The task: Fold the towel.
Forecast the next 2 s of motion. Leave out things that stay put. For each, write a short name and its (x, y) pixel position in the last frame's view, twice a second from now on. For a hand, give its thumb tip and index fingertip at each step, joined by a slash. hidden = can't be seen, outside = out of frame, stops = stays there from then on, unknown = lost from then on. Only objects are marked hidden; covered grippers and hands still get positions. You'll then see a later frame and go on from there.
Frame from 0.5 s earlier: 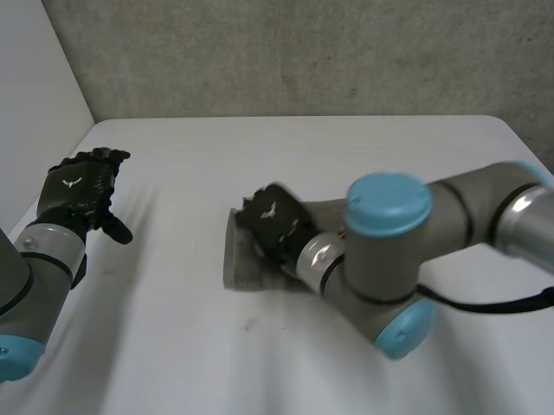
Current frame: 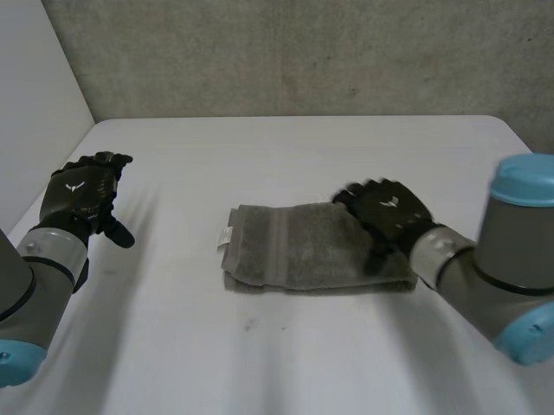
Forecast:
gray towel: (317, 248) (306, 248) (295, 248) (284, 248) (280, 249)
left robot hand: (130, 244)/(132, 159) (167, 224)/(171, 140) (205, 205)/(211, 121) (237, 209)/(244, 128) (248, 286)/(245, 217)
right robot hand: (369, 271)/(333, 201) (365, 264)/(334, 190) (361, 258)/(335, 180) (350, 257)/(327, 176) (320, 270)/(293, 194)

